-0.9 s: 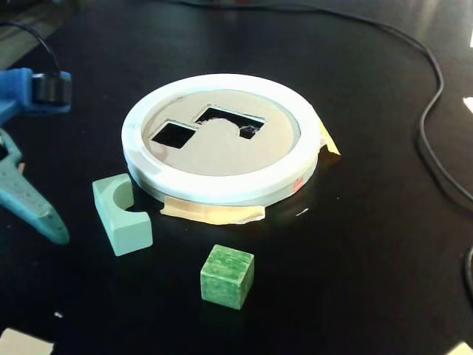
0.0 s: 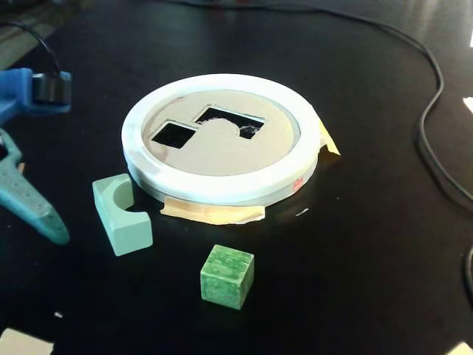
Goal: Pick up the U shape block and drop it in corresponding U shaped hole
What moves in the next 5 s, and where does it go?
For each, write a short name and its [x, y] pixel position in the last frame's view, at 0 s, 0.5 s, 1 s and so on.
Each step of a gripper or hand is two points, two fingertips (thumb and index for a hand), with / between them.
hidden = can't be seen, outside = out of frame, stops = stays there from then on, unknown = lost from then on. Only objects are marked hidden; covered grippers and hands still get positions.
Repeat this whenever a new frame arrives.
light green U-shaped block: [121, 214] [121, 214] [121, 214] [121, 214] [121, 214] [121, 214] [121, 214] [121, 214] [121, 214] [102, 220] [94, 222]
gripper: [15, 253]/[73, 255] [15, 253]/[73, 255] [15, 253]/[73, 255] [15, 253]/[72, 256] [14, 254]/[72, 257] [42, 219]/[102, 202] [69, 184]/[141, 166] [72, 201]/[153, 187] [58, 218]/[135, 211] [72, 214]/[73, 214] [70, 213]/[71, 213]

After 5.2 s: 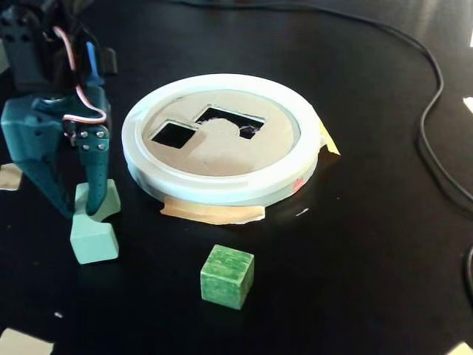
light green U-shaped block: [94, 222] [103, 213] [106, 122] [108, 100] [168, 95] [196, 92] [213, 91] [226, 101] [230, 119] stops
human hand: outside outside outside outside [6, 27]/[7, 37] [10, 27]/[11, 37] [14, 26]/[16, 36] [16, 26]/[17, 36] [14, 26]/[16, 36] [10, 26]/[12, 36] [4, 29]/[5, 36]
gripper: [70, 213]/[71, 213] [83, 204]/[84, 204] [91, 116]/[92, 116] [90, 96]/[91, 96] [176, 71]/[176, 71] [191, 86]/[191, 86] [222, 73]/[222, 74] [221, 79]/[221, 80] [223, 81]/[222, 100] [233, 92]/[241, 107] [173, 159]/[205, 150]

